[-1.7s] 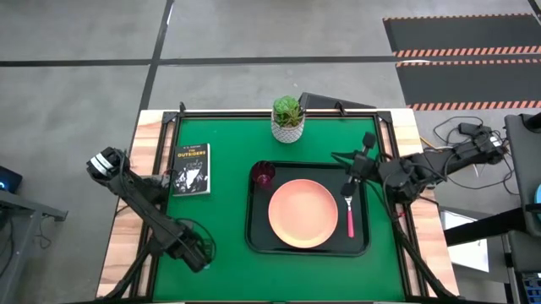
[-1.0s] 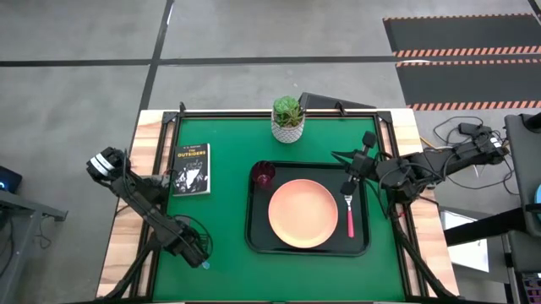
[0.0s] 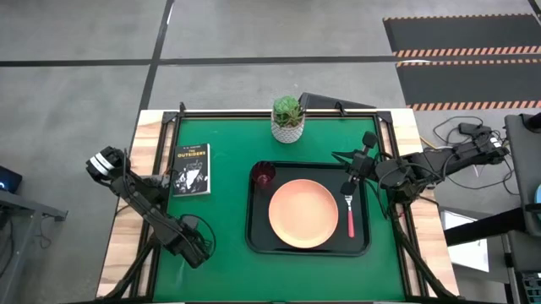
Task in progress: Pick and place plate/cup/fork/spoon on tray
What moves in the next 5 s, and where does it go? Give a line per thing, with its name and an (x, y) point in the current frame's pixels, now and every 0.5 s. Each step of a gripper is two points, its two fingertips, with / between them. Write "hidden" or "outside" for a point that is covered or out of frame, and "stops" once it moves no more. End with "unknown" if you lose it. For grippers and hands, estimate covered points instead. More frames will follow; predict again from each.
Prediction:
robot's left gripper: (187, 248)/(187, 248) (187, 248)/(190, 249) (182, 249)/(186, 253) (190, 251)/(190, 251) (253, 217)/(253, 217) (263, 210)/(263, 210) (264, 215)/(264, 215) (263, 213)/(264, 213) (263, 212)/(264, 212) (262, 210)/(267, 212) (264, 206)/(265, 210)

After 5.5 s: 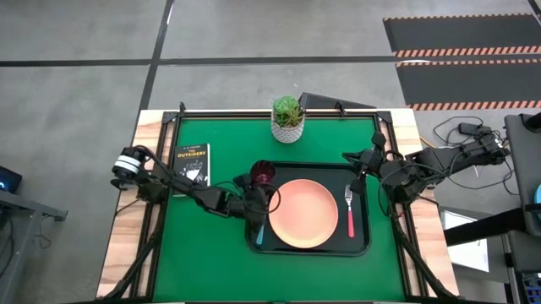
robot's left gripper: (266, 194)/(266, 195) (266, 193)/(266, 193) (266, 195)/(266, 195) (260, 195)/(260, 195) (258, 195)/(258, 195) (243, 198)/(243, 198) (223, 194)/(223, 194) (218, 191)/(218, 191) (220, 192)/(220, 192) stops
robot's right gripper: (348, 153)/(348, 153) (348, 153)/(348, 153) (348, 152)/(348, 152) (348, 153)/(348, 153) (347, 155)/(347, 155) (336, 181)/(336, 181) (342, 184)/(342, 184) (348, 183)/(348, 183) (348, 192)/(348, 192) stops

